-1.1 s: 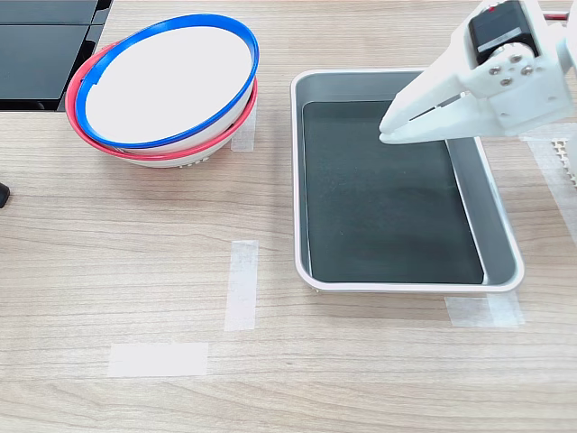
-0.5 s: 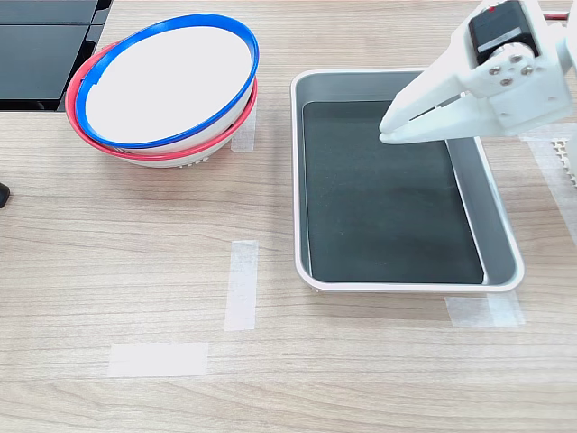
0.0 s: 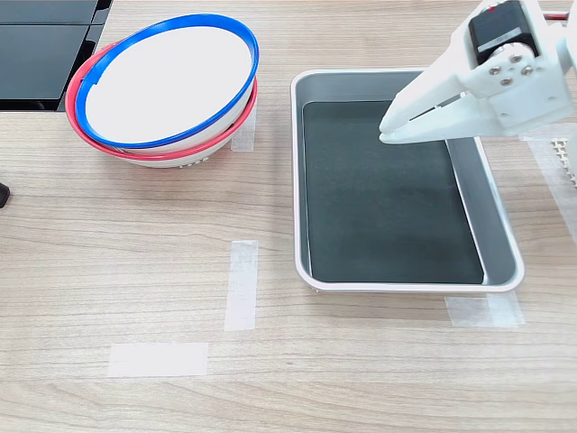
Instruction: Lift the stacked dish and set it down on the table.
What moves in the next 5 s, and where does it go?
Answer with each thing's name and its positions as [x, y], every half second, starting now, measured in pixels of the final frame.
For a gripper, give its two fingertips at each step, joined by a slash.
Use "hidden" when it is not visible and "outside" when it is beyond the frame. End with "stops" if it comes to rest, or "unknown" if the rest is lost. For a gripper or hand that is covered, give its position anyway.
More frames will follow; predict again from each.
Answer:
blue-rimmed white dish: [168, 84] [168, 84] [168, 84] [168, 84] [168, 84] [127, 61] [113, 168] [121, 269] [131, 283] [138, 282] [138, 282]
white robot gripper: [380, 129]/[380, 138] [347, 95]/[360, 109] [314, 62]/[340, 80] [280, 59]/[301, 78] [246, 65]/[257, 82] [230, 43]/[241, 64] [223, 125]/[237, 138] [228, 211]/[243, 215] [234, 215]/[256, 215] [240, 195]/[275, 189] [306, 70]/[309, 80]

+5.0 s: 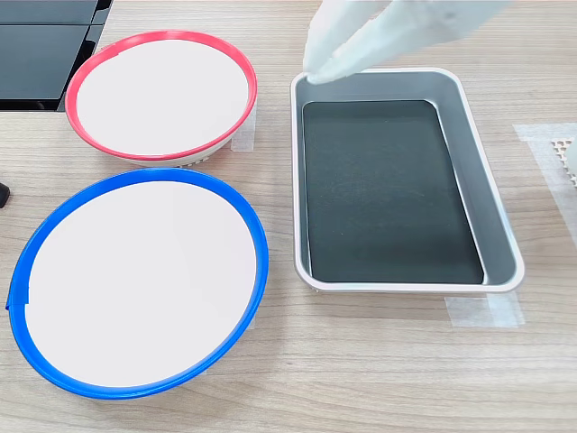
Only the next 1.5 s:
white robot gripper: [306, 70]/[309, 80] [359, 109]/[357, 119] [380, 133]/[380, 143] [380, 133]/[380, 143]

